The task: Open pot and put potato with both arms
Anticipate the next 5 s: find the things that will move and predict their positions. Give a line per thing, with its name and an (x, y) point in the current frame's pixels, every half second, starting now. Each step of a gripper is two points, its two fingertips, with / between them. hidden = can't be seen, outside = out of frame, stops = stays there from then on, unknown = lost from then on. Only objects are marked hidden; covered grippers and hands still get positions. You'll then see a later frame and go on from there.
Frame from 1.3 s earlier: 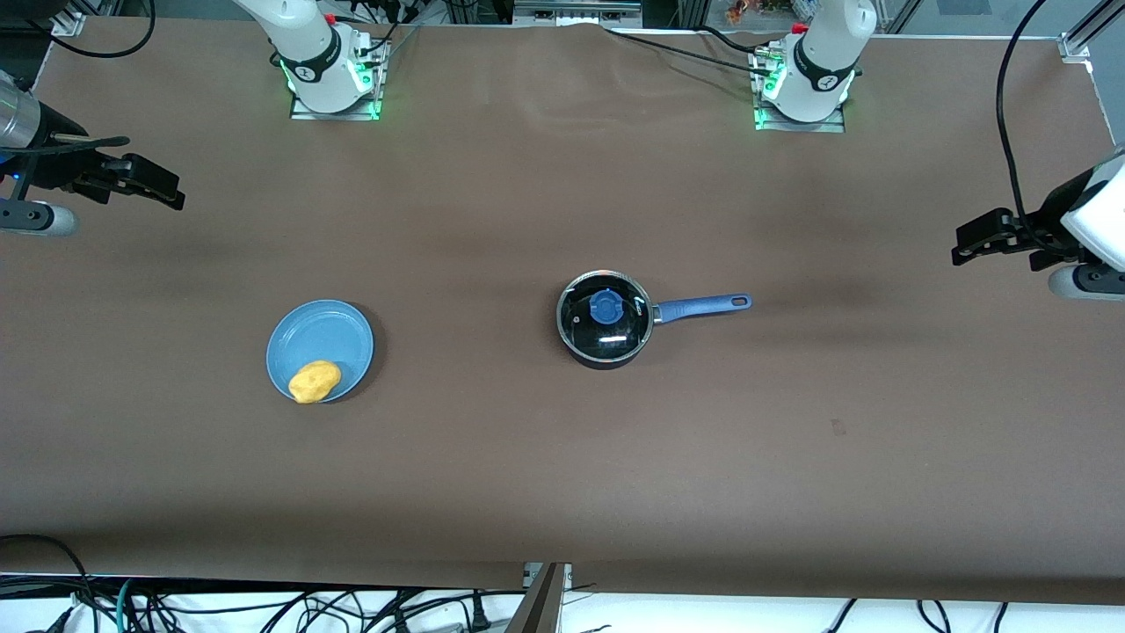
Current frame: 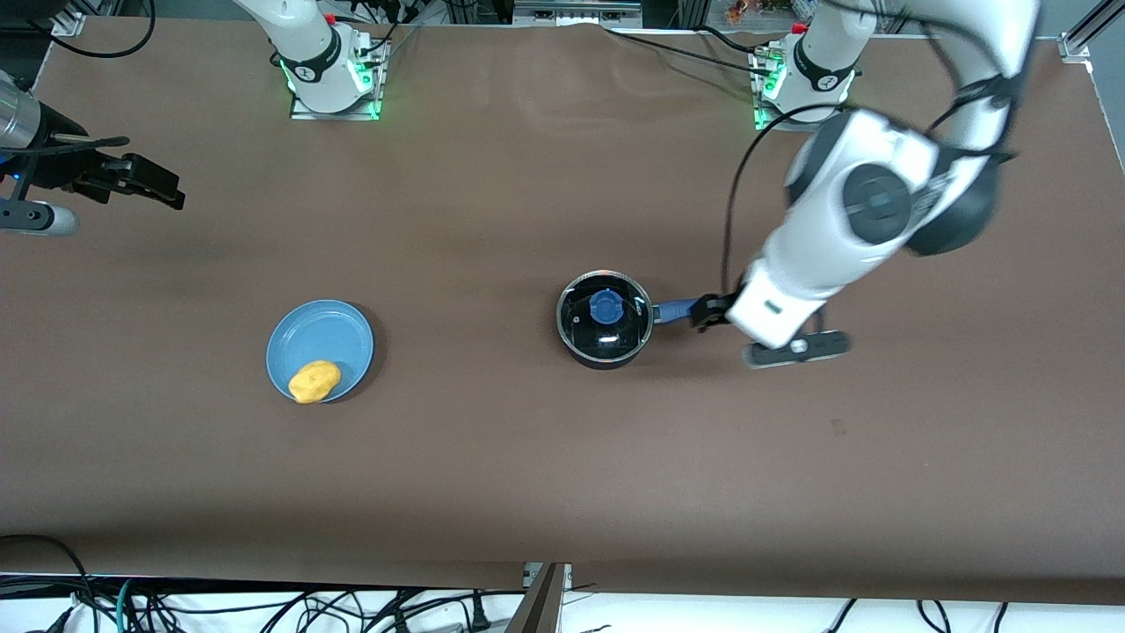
glass lid with blue knob: (605, 316) (605, 316) (605, 316) (605, 316) (605, 316) (605, 316) (617, 320) (672, 332) (831, 357) (879, 368) (870, 370)
yellow potato: (315, 382) (315, 382) (315, 382) (315, 382) (315, 382) (315, 382) (315, 382) (315, 382) (316, 380) (318, 376) (338, 368)
robot's left gripper: (701, 326)/(757, 319) (623, 327)/(676, 319) (585, 313)/(636, 310) (576, 314)/(626, 315) (578, 311)/(628, 313) (588, 313)/(622, 315) (589, 313)/(621, 316) (642, 323)/(678, 325) (827, 357)/(866, 365) (886, 369)/(921, 378) (865, 364)/(897, 372)
robot's right gripper: (110, 197)/(178, 203) (111, 197)/(179, 203) (114, 197)/(183, 201) (120, 199)/(188, 203) (189, 243)/(250, 245) (217, 297)/(274, 299) (237, 370)/(290, 373) (266, 397)/(314, 402) (271, 393)/(318, 401) (291, 389)/(323, 395) (305, 383)/(331, 390)

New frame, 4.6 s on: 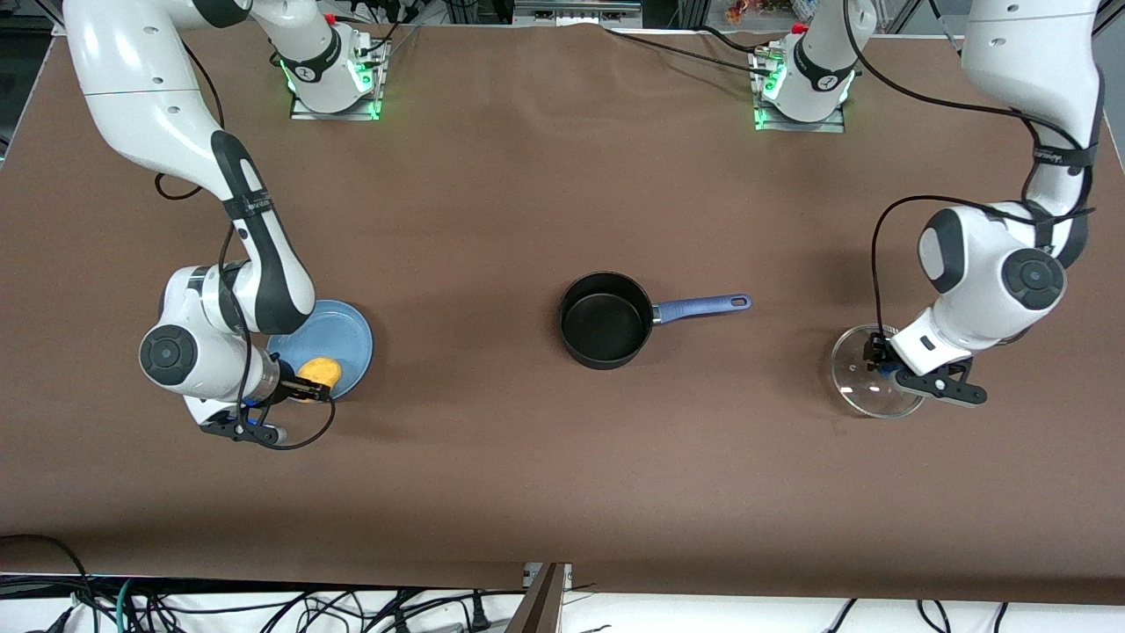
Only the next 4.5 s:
yellow potato: (318, 375) (346, 365) (478, 340) (599, 321) (602, 312) (601, 308) (601, 322) stops
robot's left gripper: (874, 368)/(907, 376) (863, 365)/(900, 373) (883, 348)/(937, 359) (960, 282)/(1028, 287) (937, 249)/(1006, 250) (955, 241)/(1026, 245) stops
robot's right gripper: (293, 389)/(321, 395) (316, 378)/(342, 386) (452, 345)/(476, 360) (583, 321)/(603, 340) (578, 315)/(609, 347) (465, 353)/(502, 385) (312, 345)/(362, 366) (209, 308)/(271, 317) (177, 241)/(242, 243) (163, 181)/(230, 176)

